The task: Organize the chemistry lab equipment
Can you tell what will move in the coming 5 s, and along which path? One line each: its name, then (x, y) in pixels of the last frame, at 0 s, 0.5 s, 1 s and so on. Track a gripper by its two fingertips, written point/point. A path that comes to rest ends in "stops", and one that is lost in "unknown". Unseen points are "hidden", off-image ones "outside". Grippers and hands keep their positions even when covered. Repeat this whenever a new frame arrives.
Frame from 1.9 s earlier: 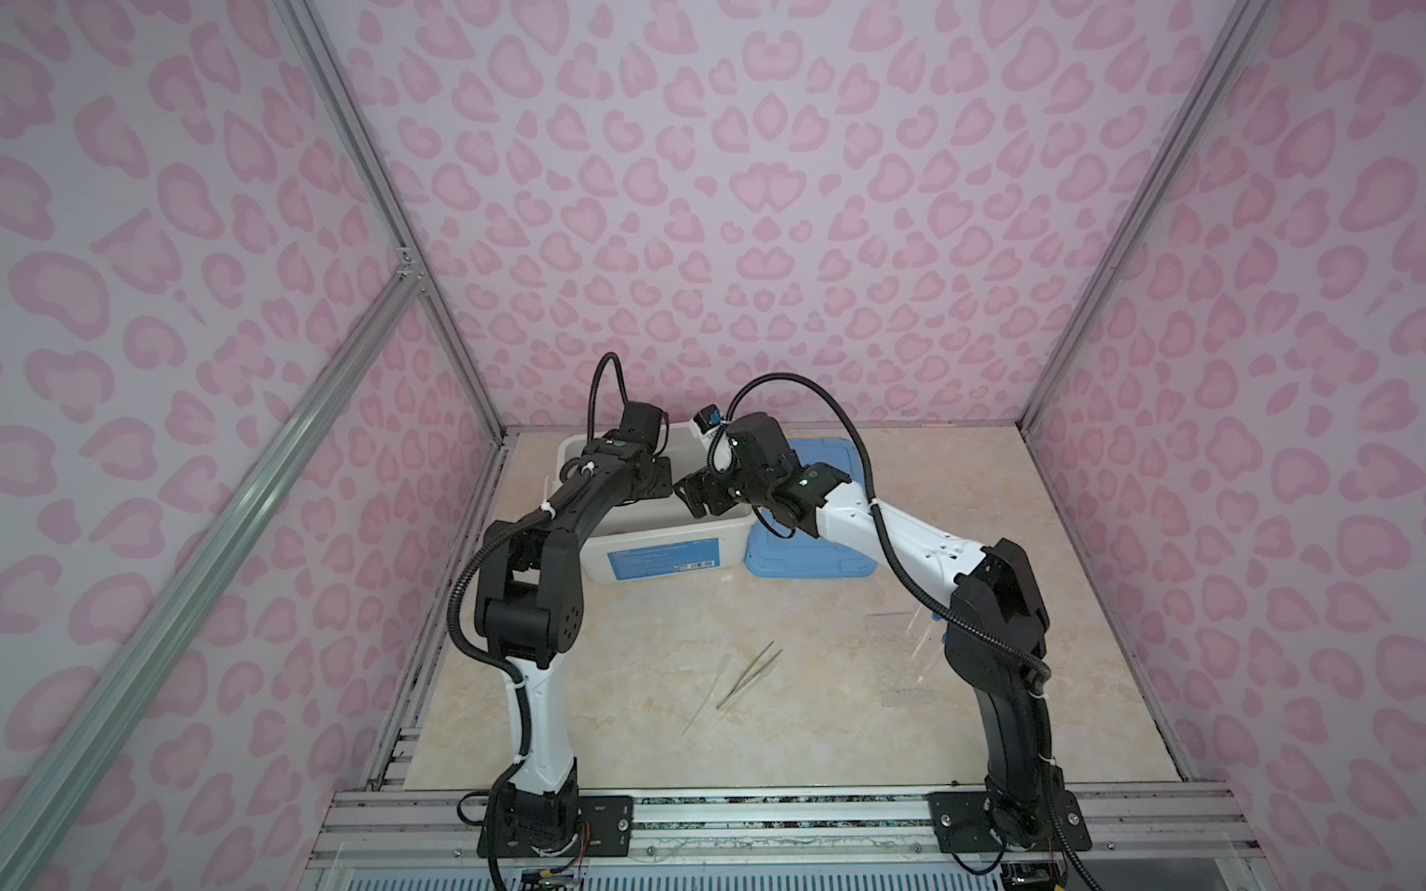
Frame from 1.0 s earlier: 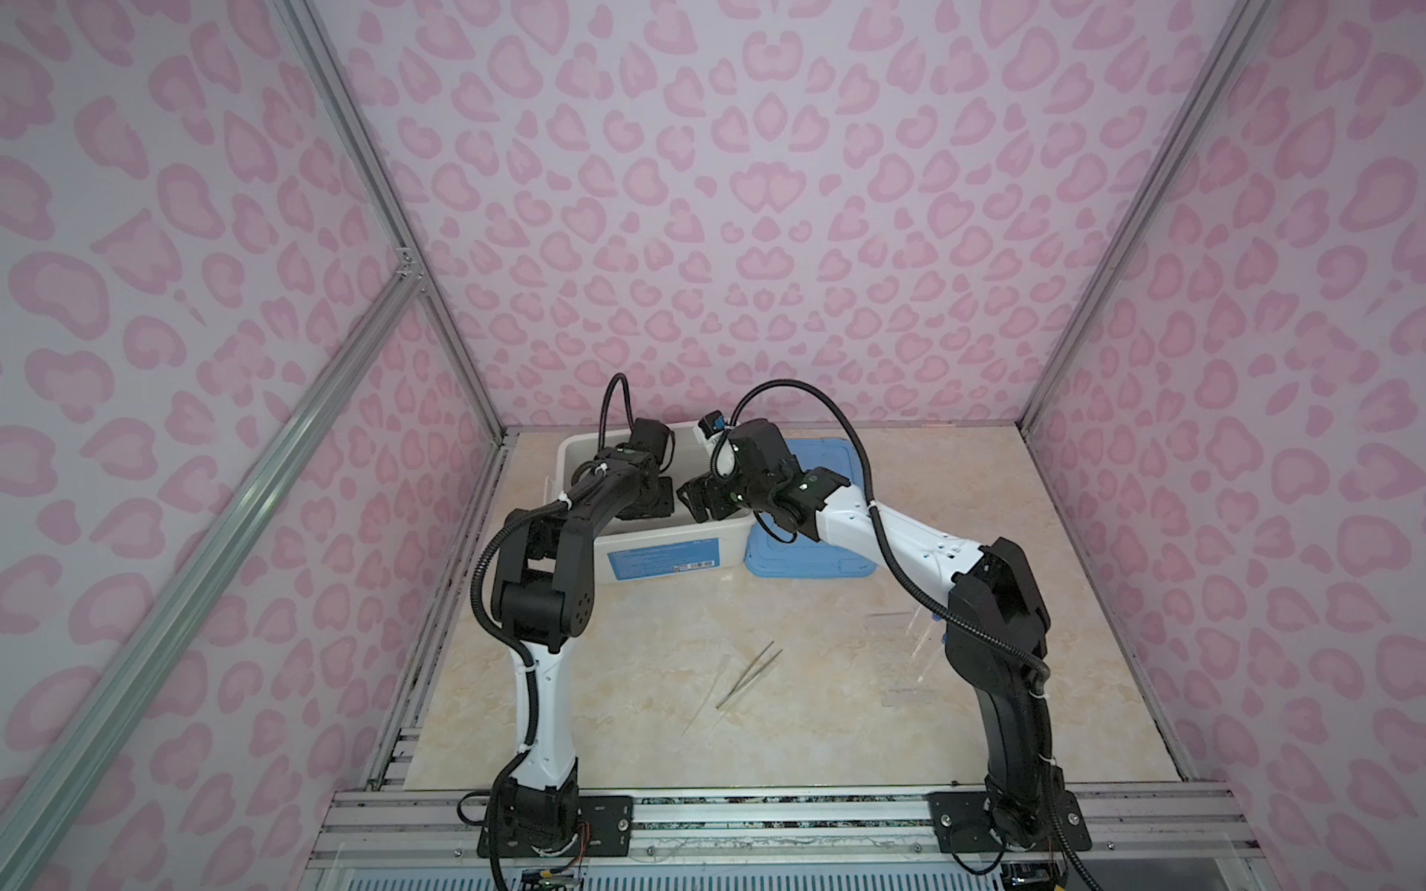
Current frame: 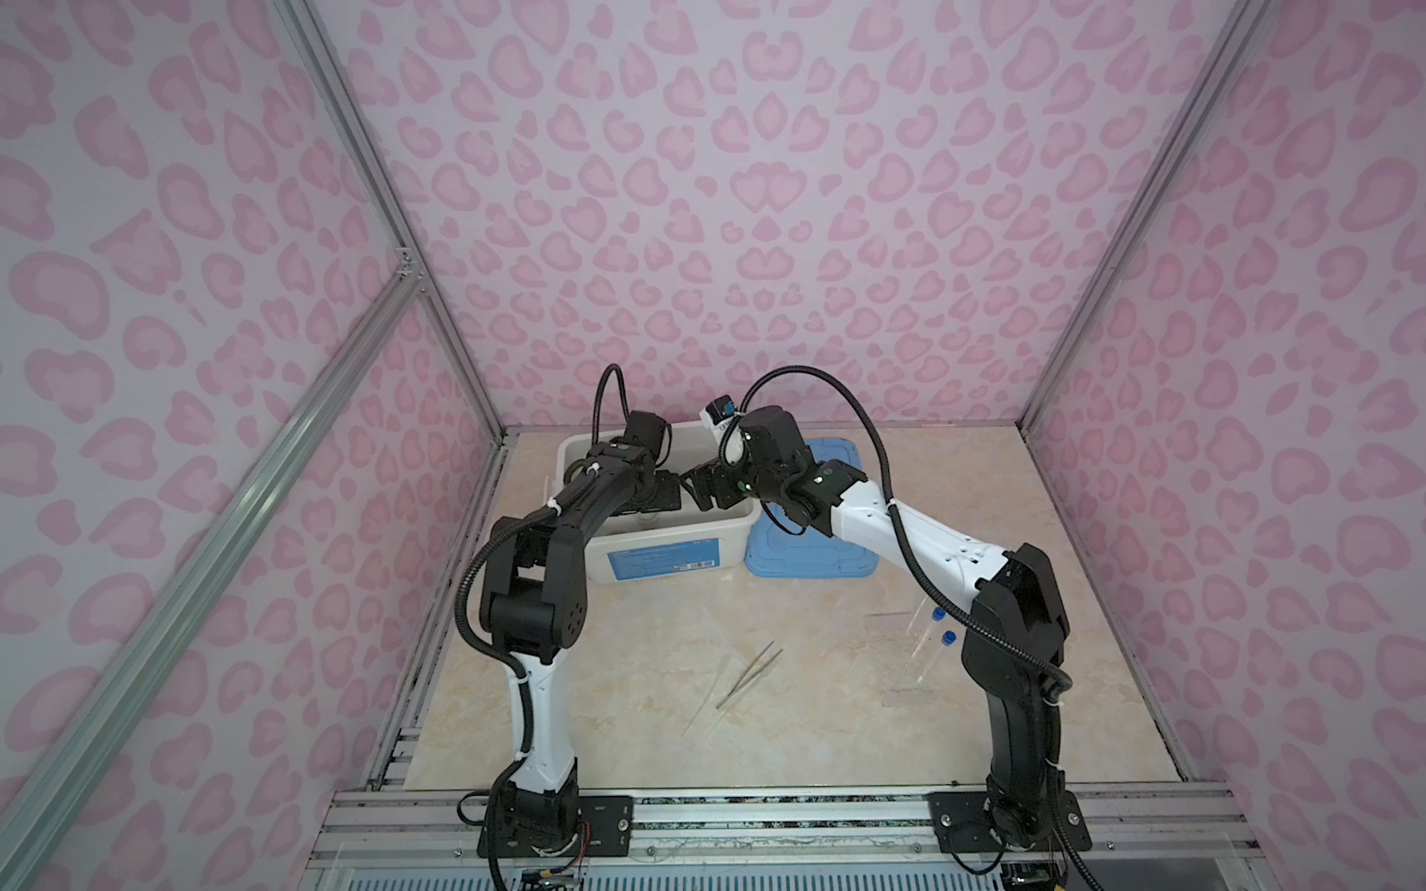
metal tweezers: (749, 675) (749, 675) (749, 675) (749, 675) (749, 675) (749, 675) (747, 676) (742, 682) hidden hidden (685, 487)
robot's left gripper: (626, 504)/(670, 500) (614, 458)/(671, 452) (656, 526)/(716, 536) (704, 636)/(737, 649) (730, 666)/(752, 677) (732, 670)/(751, 679) (734, 675)/(749, 682) (740, 672)/(746, 675) (742, 662)/(744, 663) (728, 579)/(730, 579) (678, 483)/(680, 483)
robot's right gripper: (681, 479)/(725, 457) (704, 475)/(751, 447) (759, 553)/(805, 517) (795, 606)/(842, 578) (797, 616)/(845, 589) (793, 617)/(842, 589) (796, 619)/(844, 592) (796, 623)/(844, 595) (793, 629)/(840, 603) (789, 585)/(837, 563) (758, 507)/(807, 492)

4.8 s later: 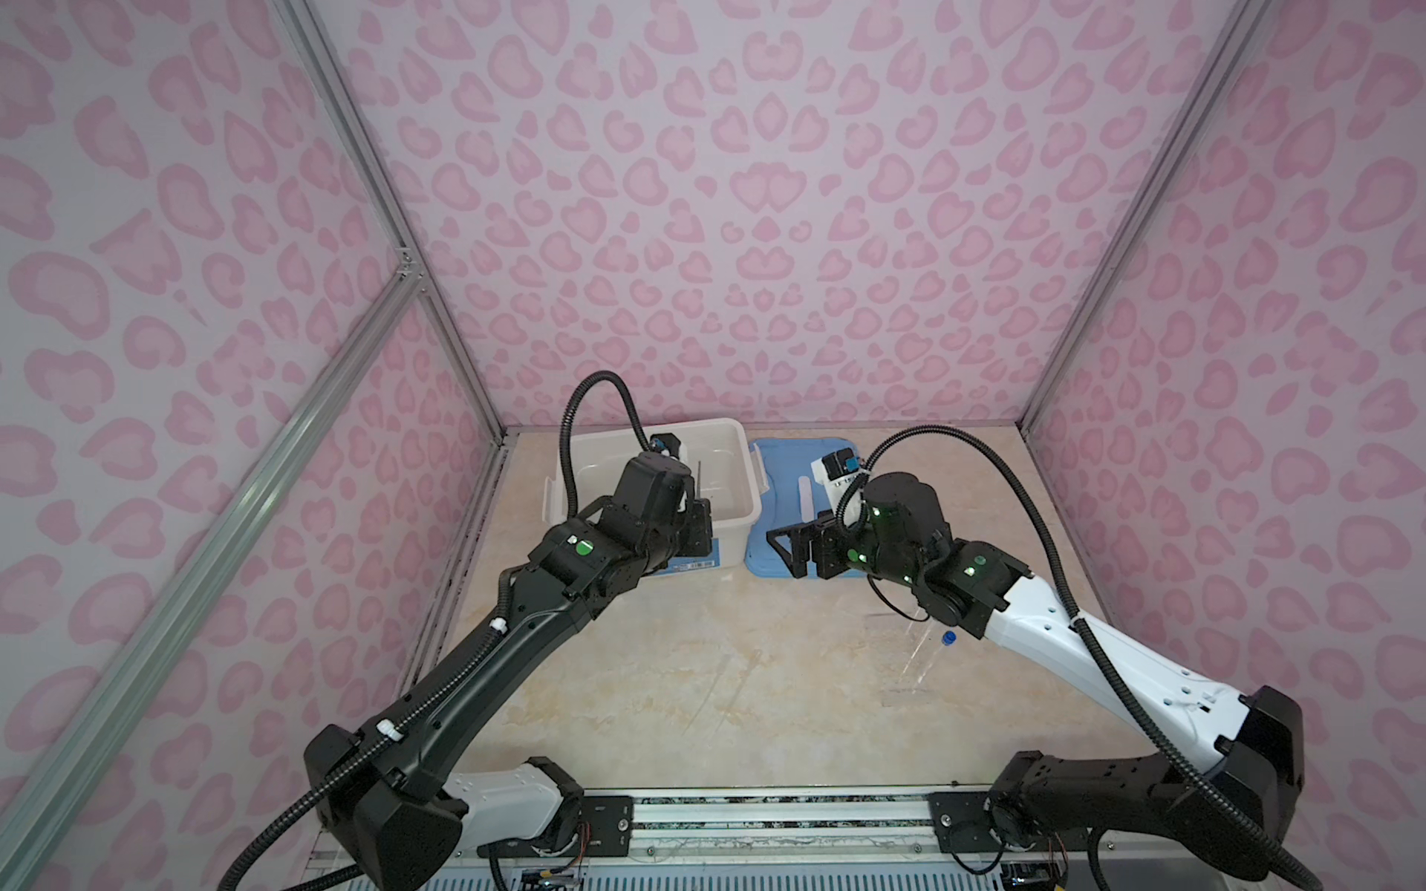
robot's left gripper: (696, 514)/(698, 514) (674, 466)/(676, 466) (681, 480)/(683, 479) (686, 488)/(687, 488) (688, 502)/(689, 502) (686, 518)/(689, 517) (684, 521)/(692, 520) (676, 511)/(695, 508) (654, 474)/(699, 465) (644, 499)/(699, 491) (664, 604)/(718, 609)
robot's right gripper: (768, 535)/(817, 517) (754, 476)/(804, 466) (727, 464)/(774, 451) (705, 475)/(748, 457) (701, 482)/(743, 461) (699, 486)/(741, 465) (700, 488)/(743, 467) (702, 483)/(745, 462) (716, 471)/(762, 447) (751, 526)/(796, 497) (746, 596)/(791, 561)

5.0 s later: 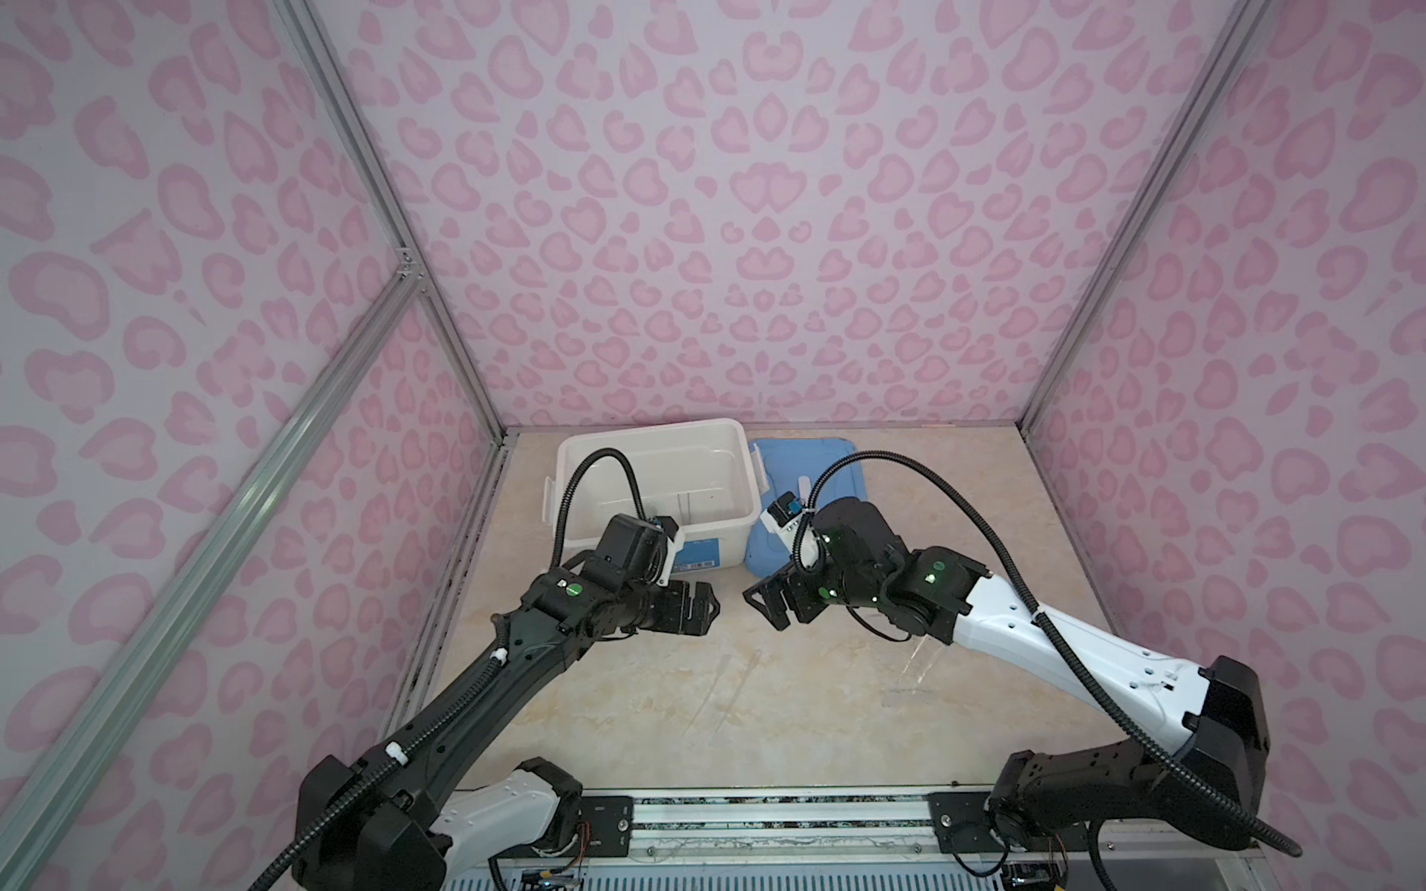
clear pipette: (709, 688) (709, 688) (709, 688) (709, 688) (711, 691) (713, 693) (711, 675) (708, 576) (715, 492) (723, 488) (728, 491)
robot's left gripper: (664, 605)/(718, 609) (698, 646)/(730, 651) (712, 657)/(731, 661) (712, 665)/(726, 667) (715, 665)/(726, 667) (720, 665)/(724, 666) (723, 638)/(724, 639) (713, 527)/(715, 527) (714, 445)/(715, 444) (724, 442)/(726, 442) (729, 457)/(730, 457)
robot's right gripper: (746, 596)/(791, 561) (758, 626)/(805, 595) (775, 640)/(824, 613) (774, 650)/(822, 624) (775, 643)/(824, 617) (777, 645)/(827, 619) (767, 639)/(815, 614) (767, 566)/(814, 548) (778, 487)/(828, 477) (752, 471)/(800, 455) (745, 479)/(790, 460)

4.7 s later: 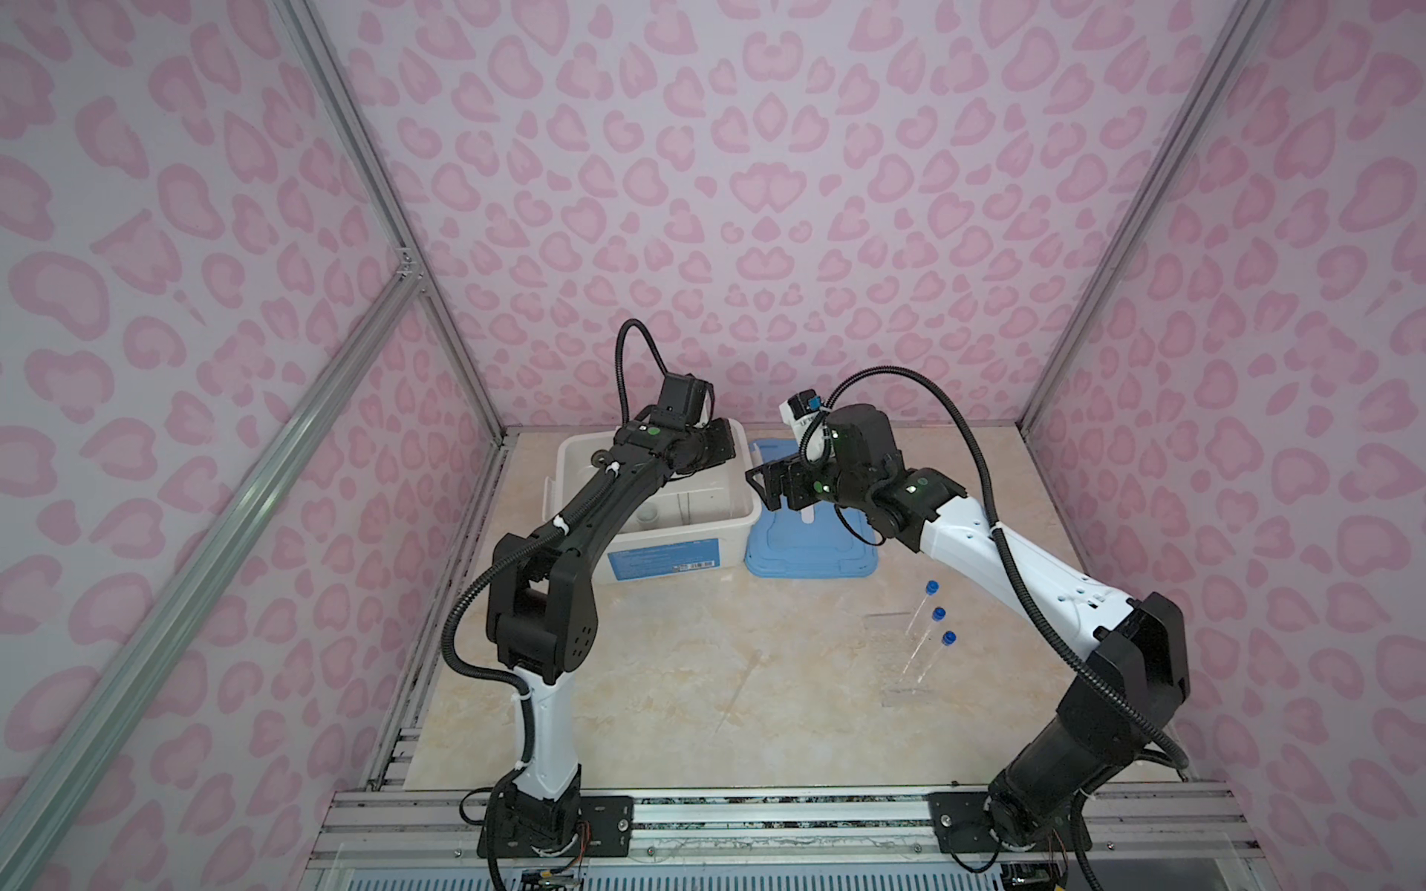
robot's left gripper: (726, 447)/(728, 446) (731, 463)/(732, 463) (732, 485)/(733, 484) (730, 500)/(732, 499) (725, 506)/(732, 504) (721, 512)/(736, 508) (699, 503)/(740, 492) (680, 469)/(730, 458) (697, 547)/(750, 553) (718, 632)/(757, 643) (736, 655)/(762, 664)
robot's right gripper: (747, 475)/(794, 458) (742, 482)/(786, 462) (732, 493)/(775, 470) (728, 501)/(772, 477) (730, 499)/(775, 474) (733, 497)/(778, 472) (740, 492)/(786, 467) (759, 498)/(810, 472) (757, 578)/(803, 542) (785, 636)/(830, 603) (795, 635)/(842, 605)

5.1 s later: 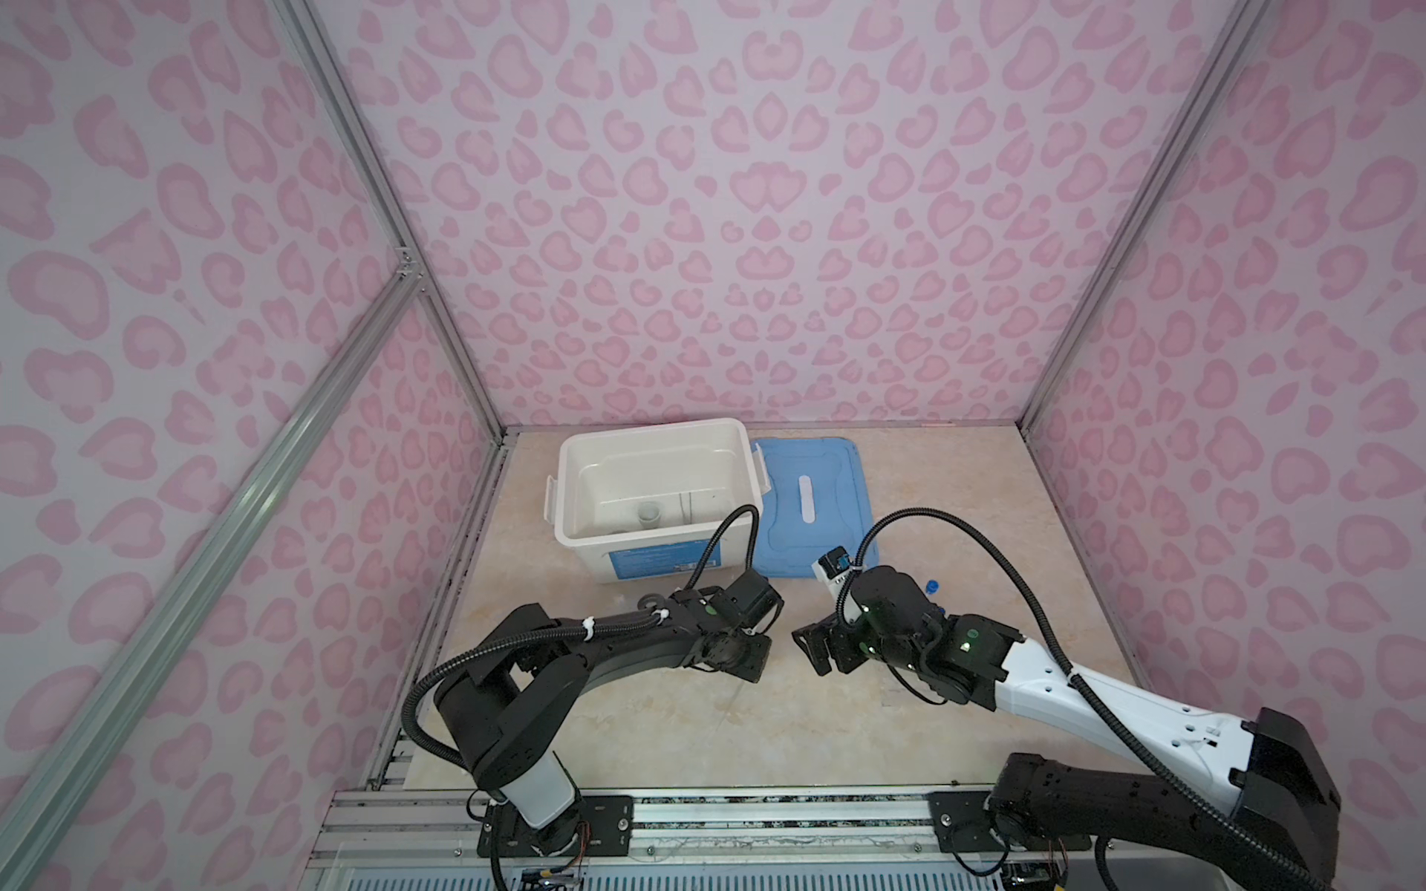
thin stirring rod: (738, 688) (739, 690) (740, 691) (741, 680) (737, 622) (726, 537) (728, 485) (729, 474) (725, 485) hidden hidden
robot's left gripper: (737, 656)/(762, 665) (747, 658)/(759, 662) (751, 659)/(753, 659) (754, 649)/(755, 649) (749, 571)/(751, 571) (729, 482)/(730, 482) (727, 428)/(728, 428) (726, 430)/(727, 429) (728, 453)/(729, 453) (731, 473)/(732, 473) (730, 487)/(732, 487)
robot's right gripper: (795, 636)/(842, 606) (794, 638)/(841, 608) (793, 638)/(841, 608) (793, 637)/(840, 607) (783, 593)/(832, 564) (775, 525)/(825, 503) (765, 477)/(813, 464) (744, 467)/(792, 451) (728, 460)/(773, 444) (726, 469)/(770, 453) (726, 475)/(769, 459)

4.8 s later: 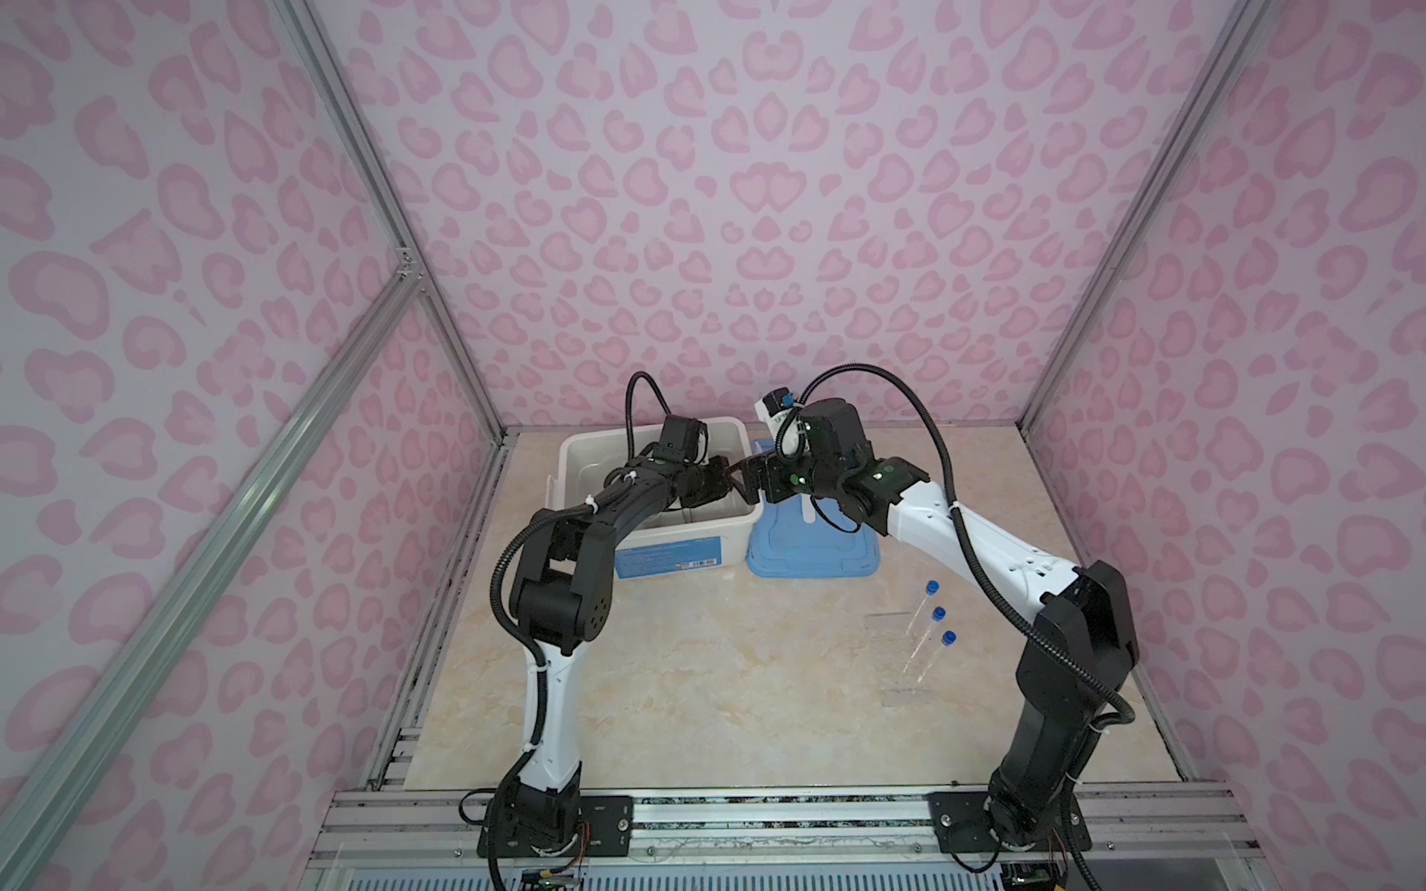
robot's left gripper: (731, 485)/(732, 484) (728, 495)/(731, 494) (720, 506)/(730, 503) (708, 507)/(733, 499) (688, 465)/(733, 453) (668, 457)/(717, 444) (683, 500)/(731, 492) (671, 516)/(720, 507) (683, 520)/(733, 513) stops
robot's right gripper: (726, 473)/(769, 457) (726, 478)/(770, 461) (728, 482)/(771, 465) (732, 476)/(776, 460) (743, 465)/(790, 449) (825, 455)/(874, 453) (824, 472)/(870, 473) (793, 474)/(827, 473) (792, 493)/(819, 491) (797, 492)/(812, 490) (804, 491)/(813, 491)

